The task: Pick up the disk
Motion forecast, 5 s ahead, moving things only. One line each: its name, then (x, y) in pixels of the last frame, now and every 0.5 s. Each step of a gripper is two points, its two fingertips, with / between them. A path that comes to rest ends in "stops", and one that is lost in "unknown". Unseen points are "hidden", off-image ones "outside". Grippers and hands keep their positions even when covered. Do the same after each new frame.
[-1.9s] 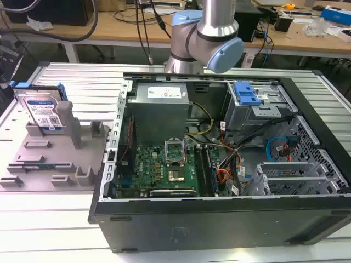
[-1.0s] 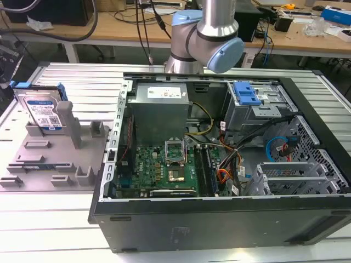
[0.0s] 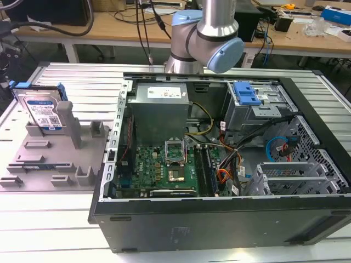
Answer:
robot gripper: (10, 99)/(0, 99) (11, 99)/(0, 98) (12, 99)/(0, 97) (14, 97)/(1, 97) (16, 96)/(2, 97) (18, 95)/(2, 97) (18, 95)/(2, 101) (18, 95)/(2, 105) (17, 95)/(2, 108) (15, 95)/(2, 111) (15, 95)/(3, 111)

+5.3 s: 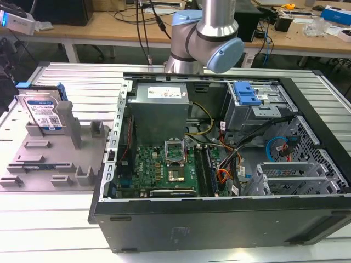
robot gripper: (14, 95)/(4, 111) (14, 94)/(4, 110) (14, 91)/(6, 107) (16, 86)/(8, 101) (19, 81)/(9, 93) (21, 78)/(12, 90) (23, 76)/(15, 88) (24, 76)/(15, 88) (24, 77)/(16, 90) (26, 80)/(18, 92) (29, 83)/(20, 96)

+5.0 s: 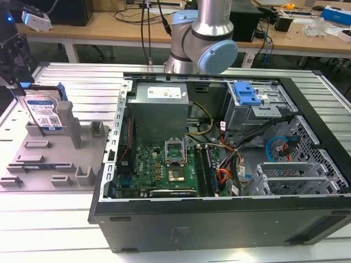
hard disk in blue caddy: (43, 110) (43, 110) (43, 110) (43, 109) (43, 109) (43, 109) (43, 109) (42, 107) (40, 101) (36, 93) (33, 85)
robot gripper: (29, 83)/(20, 96) (30, 85)/(22, 98) (32, 88)/(24, 101) (32, 90)/(25, 102) (32, 92)/(26, 102) (31, 94)/(27, 103) (31, 96)/(28, 103) (30, 95)/(28, 101) (27, 87)/(24, 94) (22, 78)/(19, 85) (16, 68)/(13, 75)

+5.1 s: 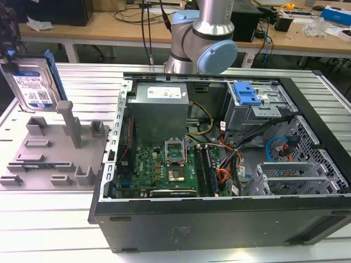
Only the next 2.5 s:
hard disk in blue caddy: (32, 83) (24, 64) (19, 50) (13, 36) (12, 33) (12, 33)

